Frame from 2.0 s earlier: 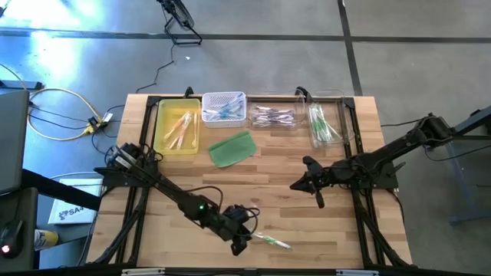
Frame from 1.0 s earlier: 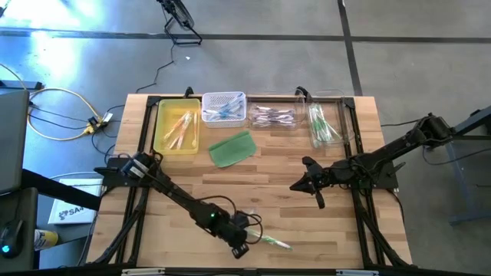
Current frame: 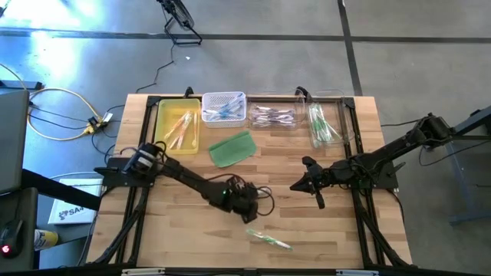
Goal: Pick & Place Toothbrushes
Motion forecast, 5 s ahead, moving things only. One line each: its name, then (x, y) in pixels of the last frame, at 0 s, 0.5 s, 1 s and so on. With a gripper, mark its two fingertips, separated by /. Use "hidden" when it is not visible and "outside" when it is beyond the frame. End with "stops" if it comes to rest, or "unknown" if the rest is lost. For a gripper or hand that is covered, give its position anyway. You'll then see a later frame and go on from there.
blue wrapped toothbrush: (245, 195) (248, 192) (248, 192) (248, 192) (248, 192) (248, 192) (248, 192) (248, 192) (248, 192) (247, 192) (242, 177)
robot's left gripper: (251, 196)/(251, 196) (254, 197)/(254, 197) (248, 195)/(248, 195) (249, 200)/(249, 201) (244, 188)/(245, 194) (244, 186)/(245, 192) (247, 184)/(249, 190) (248, 187)/(249, 193) (247, 190)/(248, 195) (247, 191)/(247, 192) (247, 183)/(247, 184)

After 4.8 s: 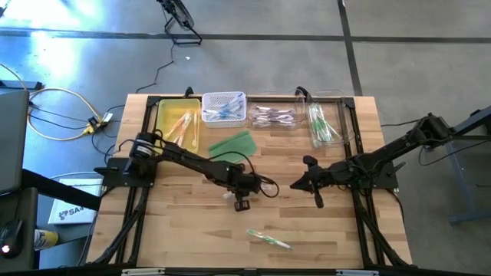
blue wrapped toothbrush: (246, 191) (237, 155) (227, 119) (224, 106) (224, 107) (226, 108) stops
robot's left gripper: (247, 190)/(247, 191) (246, 159)/(246, 160) (237, 104)/(237, 105) (229, 99)/(229, 99) (225, 102)/(227, 103) (224, 98)/(229, 105) (228, 100)/(233, 106) (245, 114)/(248, 123) (231, 131)/(234, 140) (227, 151)/(228, 160) (216, 150)/(218, 159)
robot's right gripper: (290, 187)/(290, 187) (292, 195)/(292, 194) (292, 191)/(292, 191) (291, 190)/(291, 190) (291, 190)/(291, 190) (292, 190)/(291, 190) (292, 190)/(291, 190) (291, 189)/(291, 189) (301, 177)/(301, 176) (315, 163)/(315, 163) (316, 163)/(316, 163)

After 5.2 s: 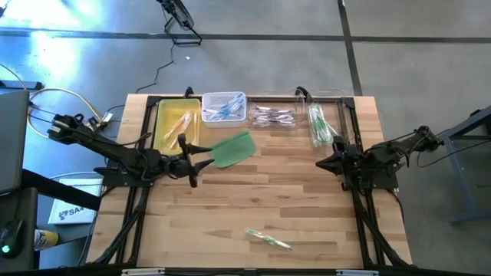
robot's left gripper: (213, 150)/(215, 159) (210, 151)/(212, 161) (210, 152)/(212, 162) (212, 158)/(213, 168) stops
robot's right gripper: (316, 164)/(316, 164) (316, 164)/(316, 164) (316, 166)/(316, 165) (317, 169)/(317, 169) (316, 169)/(316, 169) (301, 178)/(301, 178) (292, 186)/(292, 186) (280, 186)/(280, 186) stops

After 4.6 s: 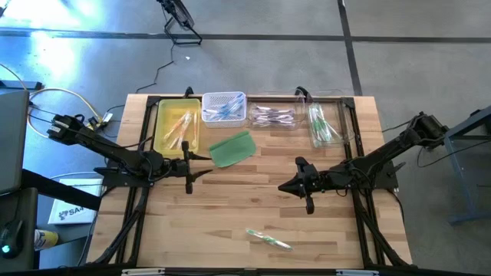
robot's right gripper: (279, 189)/(279, 189) (279, 189)/(279, 189) (279, 189)/(279, 189) (279, 189)/(279, 188) (278, 182)/(278, 182) (277, 197)/(277, 197) (277, 226)/(277, 226) (280, 234)/(280, 234) (280, 244)/(280, 244) (275, 247)/(275, 247) (276, 252)/(273, 242)

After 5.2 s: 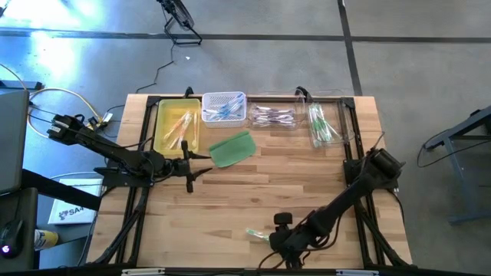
green wrapped toothbrush: (269, 239) (270, 239) (270, 239) (271, 237) (271, 234) (271, 230) (279, 182) (312, 118) (320, 114) (318, 116) (317, 120)
robot's right gripper: (276, 252)/(274, 241) (277, 244)/(276, 234) (280, 243)/(279, 234) (279, 235)/(279, 228) (279, 233)/(279, 232) (279, 232)/(279, 231) (287, 189)/(287, 188) (316, 130)/(316, 129) (331, 120)/(332, 120) (330, 119)/(330, 118) (328, 117)/(328, 117)

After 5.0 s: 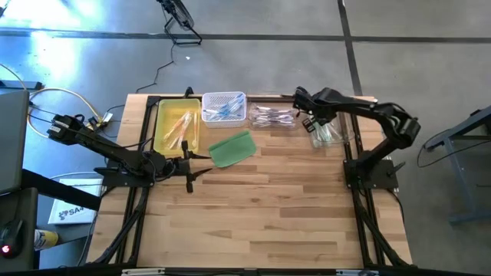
robot's left gripper: (212, 158)/(213, 168) (212, 158)/(213, 168) (212, 158)/(213, 168) (212, 158)/(213, 168) (212, 158)/(213, 168) (212, 158)/(213, 168) (212, 158)/(213, 168) (212, 158)/(213, 168) (212, 152)/(214, 162) (214, 134)/(216, 144) (196, 131)/(199, 141)
robot's right gripper: (328, 117)/(328, 117) (323, 120)/(329, 117) (321, 123)/(324, 120) (312, 125)/(312, 125) (304, 126)/(304, 126) (303, 142)/(303, 142) (298, 151)/(298, 151) (313, 145)/(313, 145) stops

